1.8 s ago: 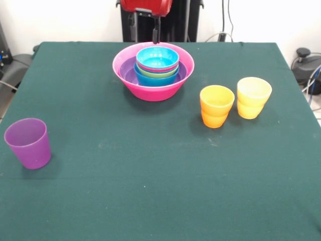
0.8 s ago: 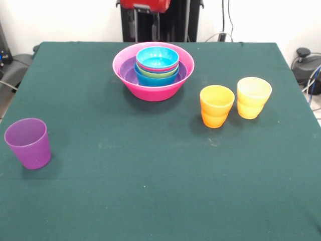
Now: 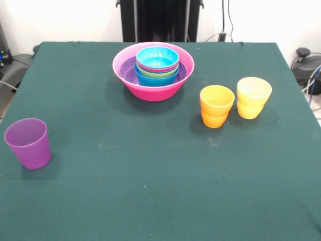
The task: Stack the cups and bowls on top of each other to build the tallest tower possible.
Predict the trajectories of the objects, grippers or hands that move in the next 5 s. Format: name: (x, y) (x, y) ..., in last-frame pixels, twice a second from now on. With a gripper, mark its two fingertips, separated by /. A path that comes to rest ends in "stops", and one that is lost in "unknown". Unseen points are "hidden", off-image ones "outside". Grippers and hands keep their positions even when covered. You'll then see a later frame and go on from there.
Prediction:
gripper: outside (151, 15)/(132, 13) (149, 35)/(131, 32) (142, 55)/(123, 52) (134, 82)/(115, 79) (134, 118)/(114, 115) (144, 130)/(125, 127) (127, 117)/(107, 114) (100, 102)/(82, 98) (104, 101)/(86, 97) (106, 101)/(87, 98)

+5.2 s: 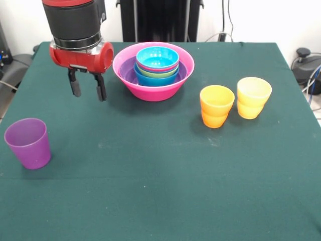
gripper: (100, 100)/(82, 97) (102, 91)/(83, 87) (98, 94)/(78, 90) (90, 104)/(70, 99) (91, 105)/(71, 100) (76, 106)/(56, 101) (53, 107)/(35, 101) (65, 117)/(48, 112) (82, 124)/(66, 120) (86, 126)/(69, 122) (85, 126)/(68, 123)

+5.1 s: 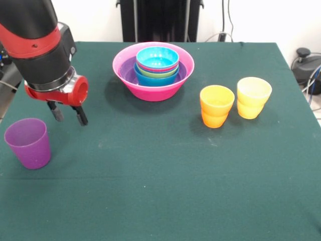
gripper: (83, 125)/(65, 122) (66, 112)/(48, 109) (41, 109)/(20, 104) (32, 123)/(10, 119) (38, 135)/(17, 130) (48, 139)/(27, 135) (49, 138)/(29, 134) (51, 143)/(31, 139) (52, 149)/(32, 146) (54, 151)/(35, 148) (54, 151)/(35, 148)

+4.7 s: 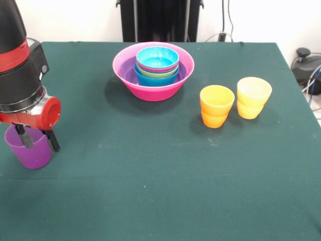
gripper: (54, 151)/(35, 148) (54, 151)/(35, 148) (57, 148)/(37, 144) (50, 137)/(30, 133) (43, 130)/(22, 127) (46, 122)/(26, 119) (49, 116)/(30, 112) (50, 116)/(31, 113) (50, 116)/(31, 113) (49, 120)/(30, 117) (45, 126)/(26, 122)

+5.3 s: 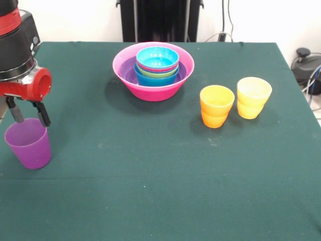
purple cup: (29, 143) (29, 143) (29, 143) (29, 143) (31, 142) (36, 142) (36, 140) (28, 141) (28, 142) (31, 140) (36, 135)
gripper: (45, 126)/(26, 123) (46, 127)/(27, 123) (57, 132)/(38, 129) (65, 138)/(47, 135) (68, 140)/(50, 137) (66, 142)/(50, 139) (66, 148)/(51, 146) (44, 150)/(44, 150) (49, 151)/(49, 151) (52, 149)/(52, 149) (59, 141)/(59, 141)

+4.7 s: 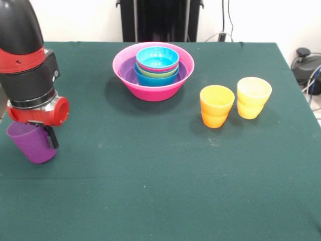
purple cup: (32, 140) (35, 131) (26, 118) (24, 109) (39, 106) (60, 103) (70, 99) (81, 94) (98, 89) (113, 83) (120, 76)
gripper: (53, 149)/(53, 149) (58, 140)/(58, 140) (48, 128)/(48, 128) (42, 120)/(42, 120) (58, 115)/(58, 115) (82, 113)/(82, 113) (92, 109)/(92, 109) (99, 103)/(99, 103) (115, 101)/(115, 101) (135, 94)/(135, 94) (142, 87)/(142, 87)

